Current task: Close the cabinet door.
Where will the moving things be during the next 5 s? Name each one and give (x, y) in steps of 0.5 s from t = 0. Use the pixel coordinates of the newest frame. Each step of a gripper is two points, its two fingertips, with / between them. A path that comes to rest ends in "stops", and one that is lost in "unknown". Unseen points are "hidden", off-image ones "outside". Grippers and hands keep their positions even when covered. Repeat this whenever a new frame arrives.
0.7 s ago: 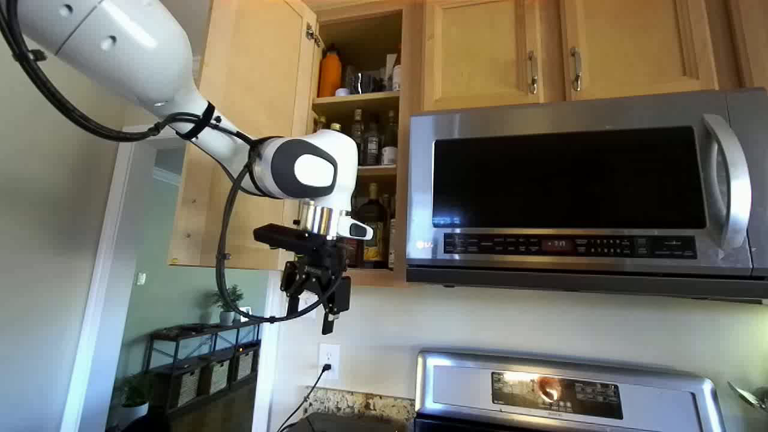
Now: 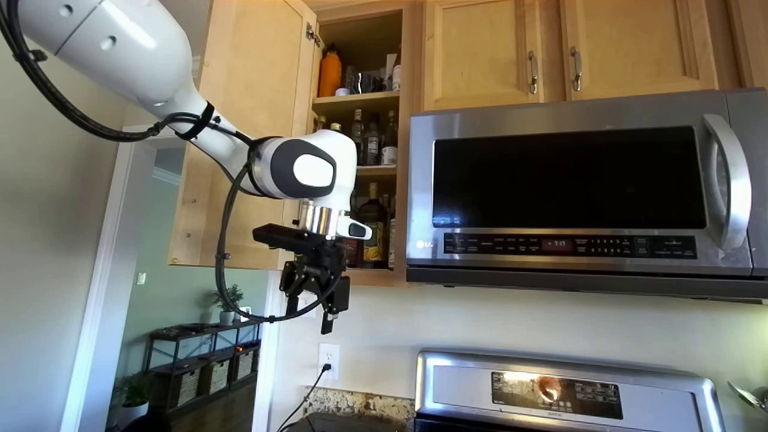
gripper: (327, 334)/(293, 319) (319, 321)/(282, 310) (298, 299)/(255, 292) (265, 291)/(217, 287) (264, 291)/(216, 287) (247, 282)/(198, 280) (224, 256)/(173, 256) (191, 246)/(138, 247) (192, 234)/(141, 237) (202, 233)/(155, 236) (216, 235)/(171, 239)

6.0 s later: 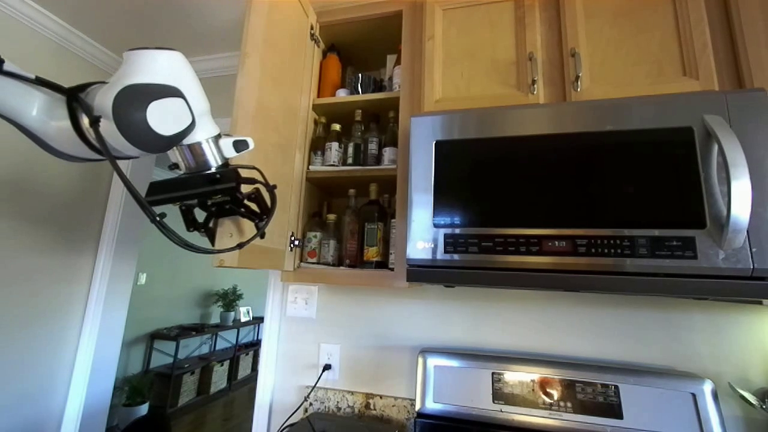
wooden cabinet door: (268, 120) (293, 120) (293, 120) (293, 120) (293, 120) (293, 120) (298, 121) (306, 123) (326, 128) (341, 133) (343, 134)
gripper: (261, 237)/(218, 245) (315, 229)/(274, 240) (290, 257)/(241, 266) (239, 275)/(196, 280) (216, 266)/(202, 269) (239, 246)/(237, 247) (266, 238)/(264, 238) (286, 237)/(284, 238) (325, 241)/(324, 242) (337, 244)/(335, 245) (299, 268)/(292, 270)

